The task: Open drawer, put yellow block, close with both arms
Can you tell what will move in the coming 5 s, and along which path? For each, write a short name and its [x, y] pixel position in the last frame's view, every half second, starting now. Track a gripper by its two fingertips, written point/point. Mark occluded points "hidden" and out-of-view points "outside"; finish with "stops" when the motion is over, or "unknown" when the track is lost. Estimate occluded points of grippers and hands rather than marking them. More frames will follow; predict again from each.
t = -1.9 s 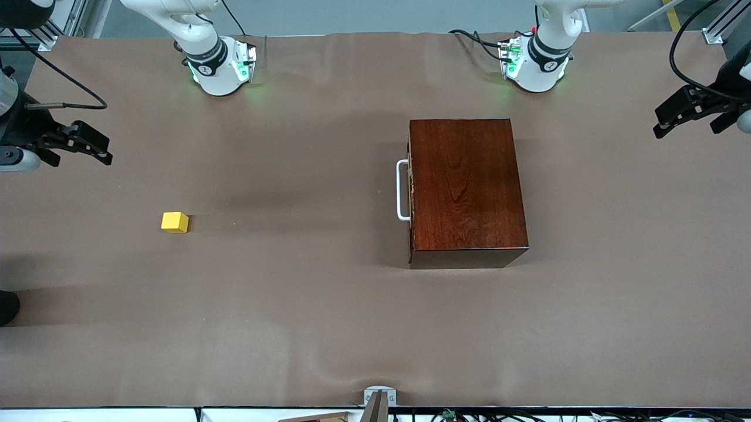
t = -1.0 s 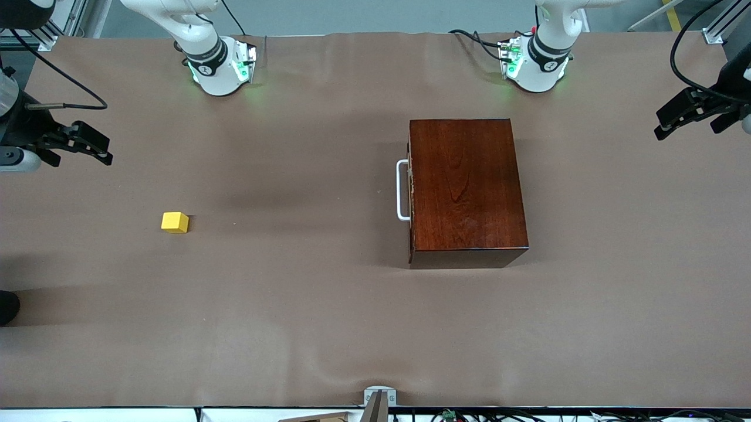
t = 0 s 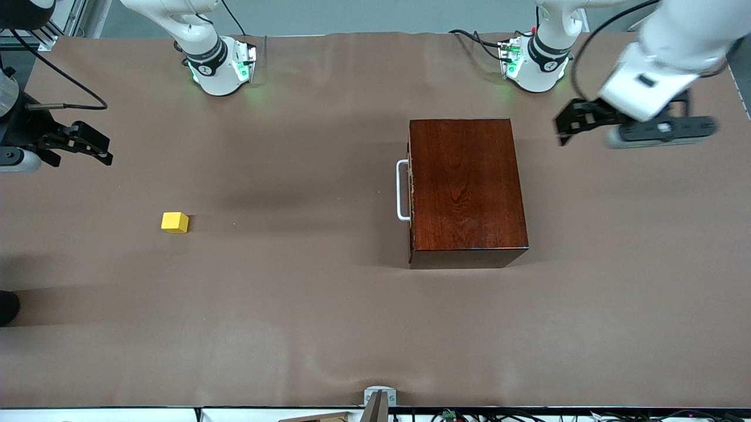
wooden drawer with white handle: [455, 192] [455, 192] [455, 192] [455, 192] [455, 192] [455, 192] [451, 192] [444, 192] [432, 192] [415, 193] [405, 193]
robot's left gripper: [561, 142]/[611, 139] [470, 156]/[516, 154] [398, 172]/[439, 169] [367, 184]/[401, 181] [371, 193]/[403, 189] [368, 199]/[399, 195] [362, 202]/[394, 196] [356, 204]/[387, 197] [343, 204]/[375, 196] [325, 204]/[358, 196] [310, 204]/[343, 197]
robot's right gripper: [61, 162]/[109, 161] [62, 162]/[109, 161] [62, 162]/[110, 161] [62, 162]/[110, 161] [63, 164]/[111, 163] [64, 167]/[112, 166] [62, 168]/[110, 167] [63, 185]/[111, 183] [73, 201]/[118, 200] [79, 221]/[121, 221] [98, 231]/[137, 231]

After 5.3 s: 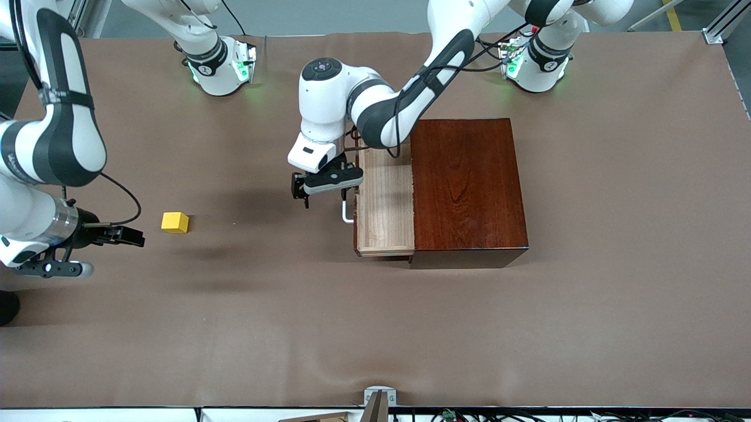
yellow block: [175, 223] [175, 223] [175, 223] [175, 223] [175, 223] [175, 223] [175, 223] [177, 224] [178, 221] [167, 212] [178, 198]
robot's left gripper: [307, 206]/[341, 199] [347, 212]/[387, 200] [448, 210]/[493, 195] [535, 220]/[584, 205] [587, 205]/[638, 193] [646, 185]/[697, 176] [668, 167]/[720, 159] [669, 164]/[722, 159] [655, 163]/[708, 161] [628, 173]/[680, 173] [635, 176]/[687, 176]
robot's right gripper: [103, 241]/[141, 242] [114, 244]/[148, 247] [124, 247]/[156, 250] [141, 240]/[172, 243] [147, 231]/[176, 233] [151, 224]/[180, 227] [159, 223]/[182, 225] [166, 223]/[182, 224] [169, 225]/[186, 225] [156, 216]/[175, 217] [153, 195]/[173, 199]

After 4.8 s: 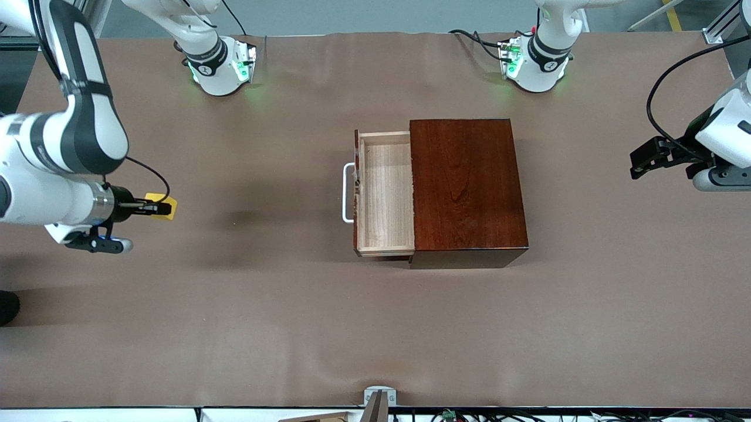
yellow block: [161, 206] [201, 188] [240, 170] [280, 158] [320, 167] [360, 176] [373, 181] [382, 185] stops
robot's left gripper: [634, 175]/[686, 175] [637, 175]/[689, 175] [638, 164]/[691, 165] [642, 164]/[695, 164] [647, 167]/[700, 166] [649, 164]/[701, 163] [644, 159]/[696, 158] [643, 160]/[694, 158] [635, 167]/[684, 167] [554, 168]/[601, 172] [444, 183]/[486, 181]
robot's right gripper: [149, 206]/[168, 208] [179, 178]/[198, 186] [233, 159]/[251, 173] [266, 149]/[279, 167] [320, 157]/[327, 177] [356, 168]/[358, 189] [374, 173]/[375, 192] [380, 176]/[382, 195] [376, 167]/[377, 200] [342, 174]/[344, 212] [294, 183]/[298, 224]

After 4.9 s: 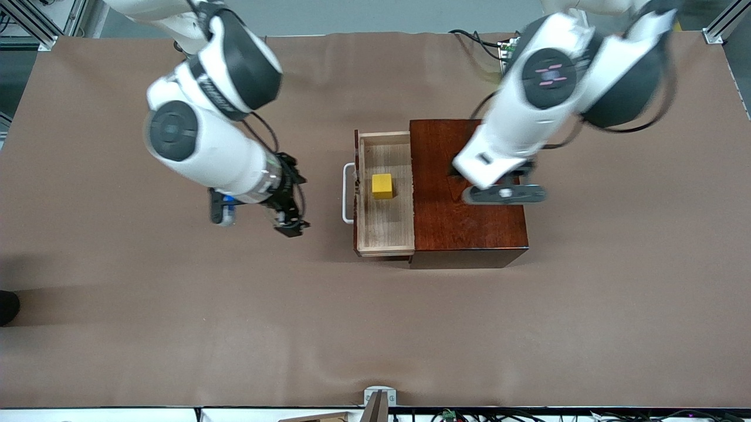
wooden drawer with white handle: [402, 193] [402, 193] [402, 193] [402, 193] [402, 193] [416, 193] [440, 192] [454, 192] stops
robot's left gripper: [461, 179]/[504, 179] [373, 203]/[409, 192] [320, 210]/[351, 194] [301, 215]/[326, 196] [312, 218]/[334, 197] [322, 219]/[343, 196] [357, 217]/[378, 193] [370, 212]/[391, 186] [375, 207]/[395, 180] [378, 204]/[405, 177] [497, 197]/[534, 168]
robot's right gripper: [303, 183]/[306, 223] [246, 184]/[255, 226] [181, 187]/[198, 225] [140, 185]/[167, 213] [94, 178]/[134, 188] [67, 175]/[115, 168] [78, 165]/[124, 158] [70, 166]/[117, 159] stops

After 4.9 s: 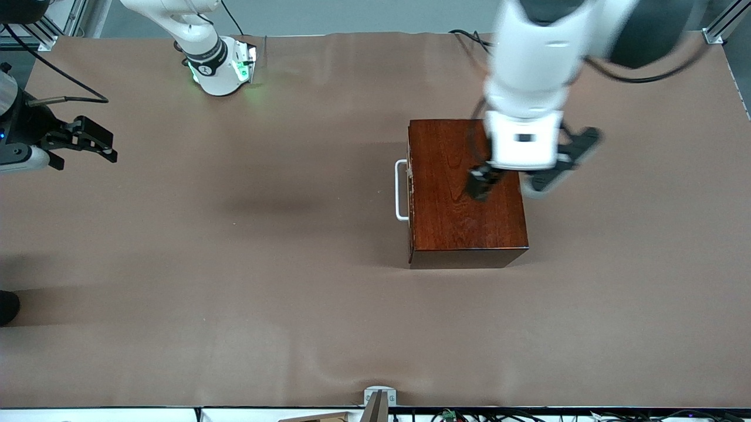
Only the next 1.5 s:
robot's left gripper: [479, 198]/[515, 168] [580, 190]/[626, 168] [639, 177]/[691, 166] [627, 149]/[678, 146]

